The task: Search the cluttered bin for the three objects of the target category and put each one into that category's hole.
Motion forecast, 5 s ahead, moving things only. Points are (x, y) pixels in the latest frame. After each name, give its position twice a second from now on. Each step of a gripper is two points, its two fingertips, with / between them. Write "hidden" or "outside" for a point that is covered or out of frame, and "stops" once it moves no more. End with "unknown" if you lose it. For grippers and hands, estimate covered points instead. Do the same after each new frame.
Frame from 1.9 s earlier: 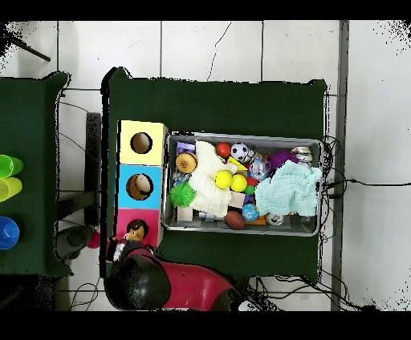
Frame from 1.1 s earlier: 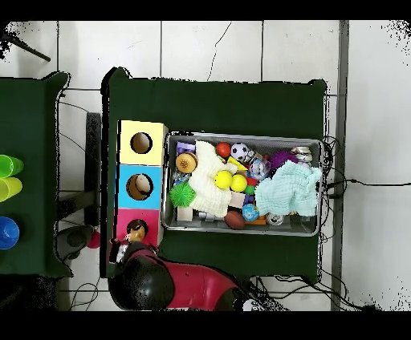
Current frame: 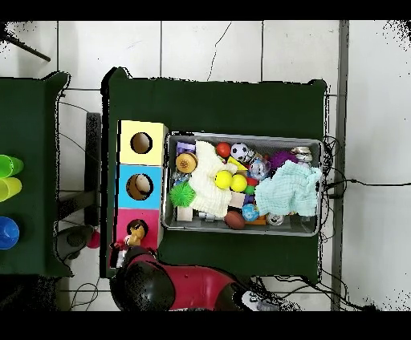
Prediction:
gripper: (131, 244)/(131, 244) (135, 236)/(135, 236) (137, 236)/(137, 236) (135, 237)/(135, 237) (132, 239)/(132, 239) (133, 239)/(133, 239) (133, 239)/(133, 239) (134, 232)/(134, 232) (134, 228)/(134, 228) (137, 228)/(137, 228) (140, 230)/(140, 230)

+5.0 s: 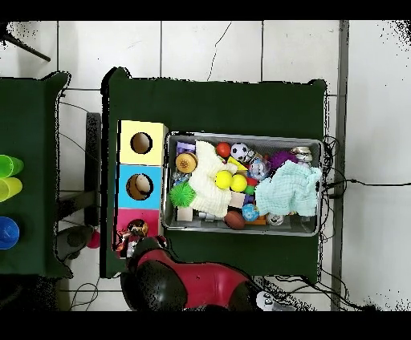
orange tiger toy: (134, 231) (134, 231) (134, 229) (132, 227) (132, 226) (133, 226) (134, 227) (136, 225) (138, 219) (137, 215) (129, 214)
green plastic cup: (8, 166) (8, 166) (8, 166) (8, 166) (8, 166) (8, 166) (8, 166) (8, 166) (8, 166) (10, 169) (13, 175)
yellow plastic cup: (6, 189) (6, 189) (6, 189) (6, 189) (6, 189) (6, 189) (6, 189) (6, 189) (6, 189) (8, 191) (5, 198)
gripper: (140, 230)/(140, 230) (143, 231)/(143, 231) (144, 225)/(144, 225) (145, 218)/(145, 218) (147, 218)/(147, 218) (149, 219)/(149, 219) (153, 219)/(153, 219) (153, 217)/(153, 217) (155, 210)/(155, 210) (154, 210)/(157, 210) (149, 210)/(163, 210)

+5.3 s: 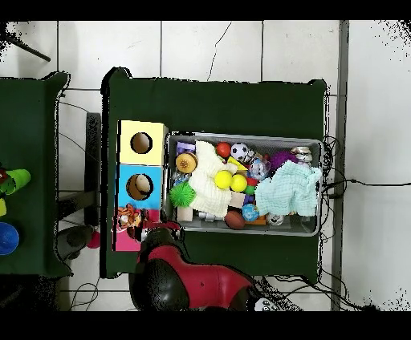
orange tiger toy: (129, 217) (133, 225) (135, 229) stops
green plastic cup: (14, 181) (14, 177) (10, 172) (5, 166) hidden hidden hidden hidden hidden hidden hidden
gripper: (150, 209)/(164, 210) (151, 208)/(165, 209) (152, 210)/(167, 211) (152, 205)/(167, 205) (160, 204)/(160, 204) (161, 203)/(161, 203) (161, 199)/(161, 199) (156, 197)/(156, 197) (152, 199)/(152, 199) stops

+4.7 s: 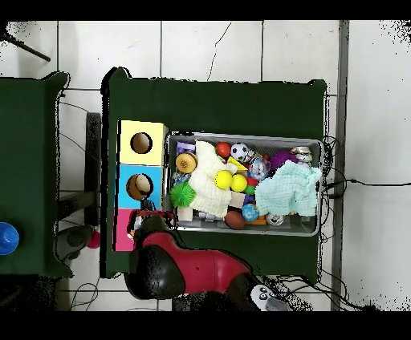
gripper: (150, 200)/(150, 200) (150, 202)/(150, 202) (148, 208)/(148, 208) (150, 217)/(150, 217) (152, 224)/(152, 224) (155, 227)/(155, 227) (157, 225)/(157, 225) (153, 223)/(153, 223) (149, 225)/(149, 225) (146, 226)/(146, 226) (146, 227)/(146, 227)

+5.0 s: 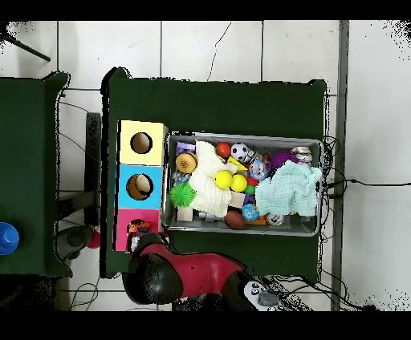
gripper: (145, 227)/(145, 227) (146, 230)/(146, 230) (143, 227)/(143, 227) (144, 227)/(144, 227) (147, 234)/(147, 234) (153, 232)/(153, 232) (170, 216)/(170, 216) (191, 201)/(191, 201) (207, 190)/(207, 190) (213, 184)/(227, 184) (215, 185)/(228, 186)

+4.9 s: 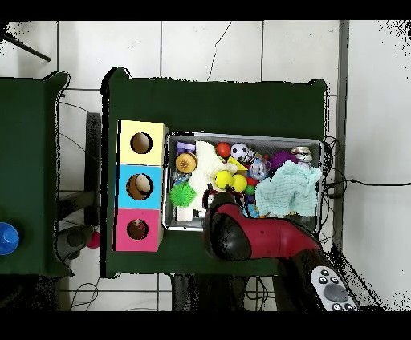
cream cloth: (211, 181) (211, 181) (211, 181) (211, 179) (212, 177) (217, 178) (229, 181) (238, 181) (239, 180) (247, 181) (250, 186)
yellow ball: (223, 180) (223, 180) (223, 180) (224, 178) (227, 173) (232, 168) (239, 165) (242, 165) (242, 164) (245, 165) (240, 170)
yellow ball: (238, 183) (238, 183) (238, 183) (239, 182) (241, 180) (245, 178) (254, 176) (261, 174) (262, 173) (262, 173) (254, 176)
gripper: (216, 185)/(229, 185) (212, 189)/(225, 189) (211, 192)/(223, 193) (215, 189)/(226, 190) (223, 184)/(223, 184) (233, 183)/(233, 183) (256, 187)/(256, 187) (267, 186)/(267, 186) (266, 182)/(266, 182) (275, 181)/(275, 181) (280, 182)/(293, 182)

